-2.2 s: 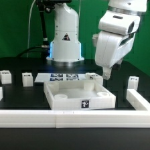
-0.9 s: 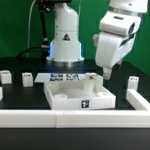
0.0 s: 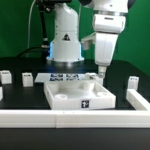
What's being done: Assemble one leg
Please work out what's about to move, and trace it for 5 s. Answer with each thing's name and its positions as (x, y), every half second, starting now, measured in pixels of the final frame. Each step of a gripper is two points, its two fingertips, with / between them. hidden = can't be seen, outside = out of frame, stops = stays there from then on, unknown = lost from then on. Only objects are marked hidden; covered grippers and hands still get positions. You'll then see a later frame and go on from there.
white square tabletop: (79, 94) (79, 94) (79, 94) (79, 94) (79, 94) (79, 94) (81, 95) (87, 96) (99, 100) (104, 101) (105, 102)
gripper: (102, 77)/(103, 71) (93, 80)/(87, 74) (87, 81)/(81, 75) (81, 85)/(74, 79) (79, 91)/(73, 84) (77, 88)/(75, 87) (76, 88)/(76, 87) (85, 89)/(84, 88) (98, 93)/(97, 92) (104, 95)/(104, 94) (103, 95)/(103, 94)

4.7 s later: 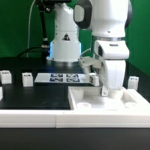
gripper: (104, 95)/(103, 94) (105, 97)/(101, 92) (106, 99)/(100, 91) (108, 90)/(104, 83) (110, 81)/(106, 75) (109, 81)/(113, 76) (118, 80)/(132, 77) (118, 79)/(137, 77) (121, 79)/(142, 78) (122, 78)/(143, 78) (120, 78)/(141, 78)

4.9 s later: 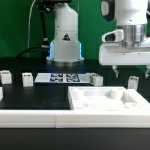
white table leg with tags: (133, 83) (133, 83) (133, 83) (133, 83) (133, 83) (135, 83) (136, 83) (136, 73) (136, 65) (135, 64) (132, 64)
gripper: (122, 78)/(143, 78) (120, 77)/(141, 78) (120, 78)/(141, 80) (120, 80)/(141, 82) (124, 83)/(144, 85) (128, 83)/(144, 85) (131, 83)/(140, 84) (130, 77)/(140, 77) (130, 63)/(140, 63) (132, 66)/(142, 65) (119, 62)/(129, 61)

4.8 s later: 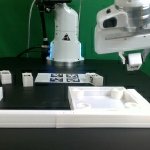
white table leg with tags: (134, 63) (128, 67) (123, 70) (120, 74) (125, 78) (129, 81) (133, 84) (134, 87) (132, 90) (134, 91) (134, 91)
gripper: (127, 63)/(138, 62) (117, 64)/(128, 63) (117, 66)/(128, 65) (114, 73)/(124, 72) (123, 77)/(134, 76) (121, 79)/(133, 78) (129, 81)/(141, 80) (129, 87)/(141, 86) (126, 90)/(137, 89) (119, 91)/(143, 89) (118, 92)/(144, 89)

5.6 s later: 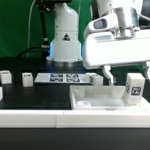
white table leg with tags: (134, 91) (134, 91) (134, 91) (134, 91) (134, 91) (134, 91) (132, 90) (131, 90) (132, 91) (133, 91) (134, 92)
gripper: (117, 85)/(143, 82) (122, 84)/(148, 80) (123, 85)/(149, 78) (124, 85)/outside (123, 85)/outside (118, 86)/(146, 83) (123, 85)/(140, 83) (125, 85)/(138, 84) (126, 84)/(140, 85) (126, 84)/(138, 86) (129, 83)/(136, 87)

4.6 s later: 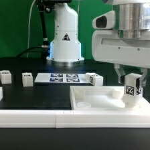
gripper: (127, 84)/(138, 86) (128, 83)/(136, 87) (123, 81)/(144, 88) (120, 83)/(149, 87) (121, 83)/outside (124, 84)/(149, 84) (131, 84)/(143, 84) (130, 83)/(144, 85) (130, 83)/(142, 87) (131, 83)/(139, 87) (125, 82)/(145, 89)

